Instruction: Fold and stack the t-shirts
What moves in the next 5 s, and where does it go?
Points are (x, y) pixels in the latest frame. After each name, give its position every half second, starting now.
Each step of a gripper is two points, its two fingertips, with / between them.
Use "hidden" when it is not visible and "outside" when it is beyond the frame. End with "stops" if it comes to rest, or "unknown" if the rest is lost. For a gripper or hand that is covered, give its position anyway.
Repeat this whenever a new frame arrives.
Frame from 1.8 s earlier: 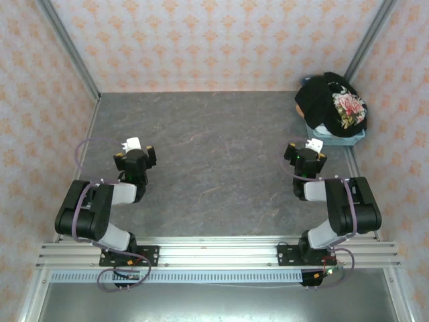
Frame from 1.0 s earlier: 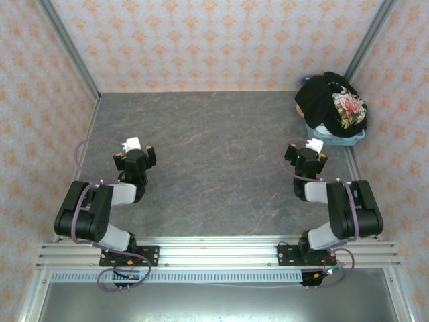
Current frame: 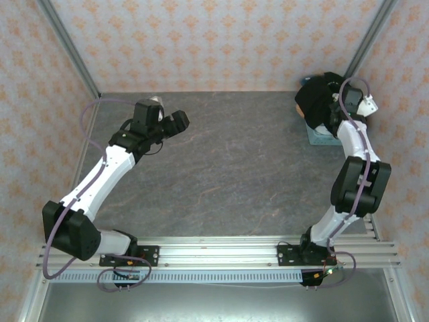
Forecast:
black t-shirt with floral print: (331, 105) (331, 105) (318, 89) (261, 104) (225, 132) (199, 152) (198, 153) (195, 154) (192, 156) (192, 154) (187, 149)
robot's left gripper: (165, 128)/(184, 119) (170, 124)/(185, 117) (171, 124)/(185, 117) (147, 126)/(165, 116) (135, 145)/(154, 135) (157, 178)/(175, 166) (166, 173)/(166, 172) (163, 163)/(179, 156) (214, 136)/(235, 136) (225, 128)/(230, 129) (196, 97)/(197, 97)
robot's right gripper: (343, 107)/(355, 126) (345, 117)/(345, 117) (351, 50)/(351, 50) (245, 33)/(245, 33) (191, 141)/(206, 143) (250, 151)/(263, 159) (256, 165)/(256, 165) (264, 128)/(264, 128) (236, 118)/(236, 118) (234, 121)/(234, 121) (263, 119)/(271, 133)

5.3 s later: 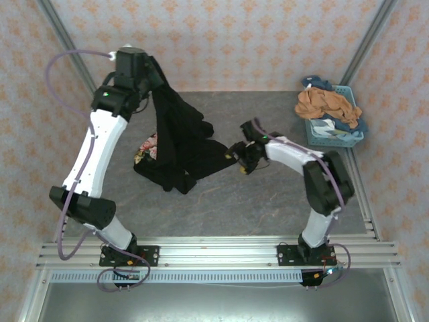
black t-shirt with floral print: (180, 142) (168, 142) (168, 143) (168, 143) (168, 143) (192, 135) (204, 97) (212, 160) (213, 162) (213, 162) (207, 158)
robot's left gripper: (149, 74)/(149, 74) (116, 75)/(117, 74) (119, 78)/(120, 77) (119, 78)/(120, 77) (120, 78)/(120, 77) (115, 73)/(116, 72) (103, 56)/(103, 56) (123, 147)/(123, 146) (121, 151)/(121, 150) stops
robot's right gripper: (230, 157)/(240, 168) (203, 163)/(213, 172) (197, 180)/(208, 187) (190, 180)/(199, 185) (190, 179)/(190, 179) (242, 122)/(242, 122) (285, 90)/(285, 90) (280, 171)/(287, 178) (265, 191)/(275, 200) (258, 193)/(267, 200) (261, 195)/(261, 195)

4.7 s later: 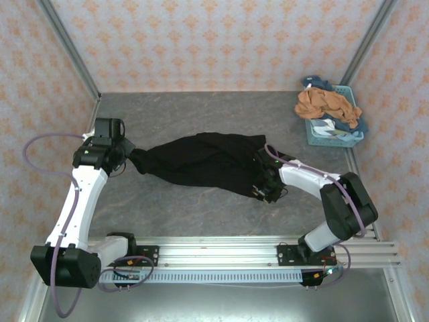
black t-shirt with floral print: (213, 162) (203, 156) (194, 150) (191, 144) (198, 67) (202, 105) (206, 131) (211, 145) (217, 159) stops
robot's left gripper: (122, 150)/(122, 150) (121, 148)/(122, 148) (83, 113)/(83, 113) (96, 64)/(97, 63) (79, 8)/(80, 7) (121, 124)/(122, 123) (140, 196)/(141, 195) (139, 202)/(139, 201) (145, 214)/(145, 213) (146, 229)/(160, 217) (139, 235)/(149, 224)
robot's right gripper: (258, 194)/(264, 198) (262, 181)/(262, 181) (293, 119)/(293, 119) (280, 85)/(280, 85) (303, 12)/(303, 12) (290, 116)/(290, 116) (303, 183)/(303, 184) (308, 201)/(308, 201) (307, 209)/(307, 209) stops

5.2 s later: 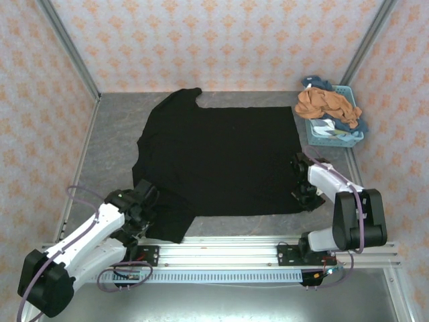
black t-shirt with floral print: (216, 162) (215, 161) (217, 165) (219, 161) (220, 153) (220, 149) (220, 147) stops
robot's left gripper: (143, 232)/(149, 225) (141, 228)/(142, 228) (144, 236)/(144, 236) (158, 185)/(159, 185) (152, 161)/(153, 161) (150, 148)/(150, 148) (151, 138)/(152, 138) (151, 133)/(151, 132) (135, 137)/(153, 132) (132, 188)/(144, 177) (133, 186)/(141, 179)
robot's right gripper: (308, 208)/(308, 208) (310, 199)/(310, 199) (313, 210)/(313, 210) (312, 200)/(312, 200) (312, 185)/(312, 186) (309, 175)/(309, 175) (307, 168)/(307, 168) (305, 163)/(305, 163) (299, 147)/(311, 157) (300, 177)/(311, 188) (303, 182)/(310, 190)

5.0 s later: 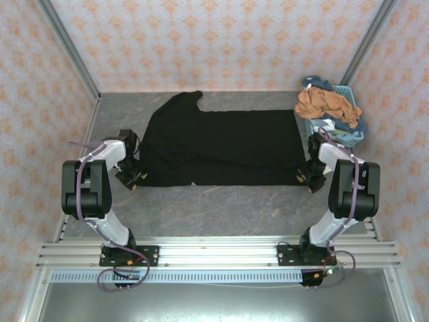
black t-shirt with floral print: (220, 146) (222, 146) (222, 147) (224, 148) (226, 152) (229, 156) stops
robot's left gripper: (133, 187)/(141, 179) (123, 182)/(129, 176) (131, 191)/(138, 184) (138, 187)/(142, 183) (127, 194)/(127, 194) (131, 189)/(136, 183) (176, 173)/(184, 165) (186, 167)/(187, 167) (191, 152)/(192, 152) (200, 148)/(201, 148) (203, 142)/(204, 142)
robot's right gripper: (303, 182)/(310, 190) (308, 182)/(310, 184) (310, 183)/(310, 183) (311, 184)/(311, 185) (315, 192)/(315, 192) (317, 192)/(324, 197) (303, 164)/(313, 174) (301, 164)/(310, 173) stops

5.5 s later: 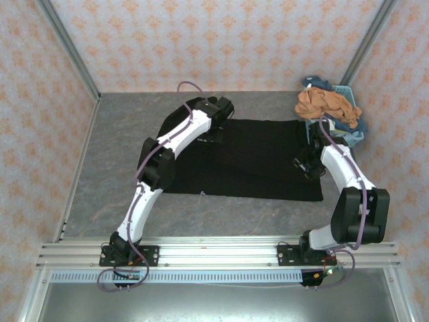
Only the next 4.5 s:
black t-shirt with floral print: (229, 156) (229, 155) (229, 156) (229, 156) (229, 156) (229, 156) (222, 160) (215, 165) stops
robot's left gripper: (208, 142)/(208, 142) (201, 135)/(213, 138) (203, 153)/(215, 153) (203, 164)/(214, 164) (170, 163)/(175, 162) (150, 176)/(152, 175) (140, 180)/(141, 180) (123, 199)/(125, 198) (151, 145)/(156, 142) (164, 149)/(171, 147)
robot's right gripper: (299, 166)/(306, 174) (288, 173)/(297, 187) (290, 168)/(296, 182) (295, 159)/(300, 170) (302, 156)/(306, 163) (300, 177)/(305, 184) (297, 181)/(302, 187) (286, 190)/(293, 195) (283, 169)/(291, 177) (276, 169)/(286, 177)

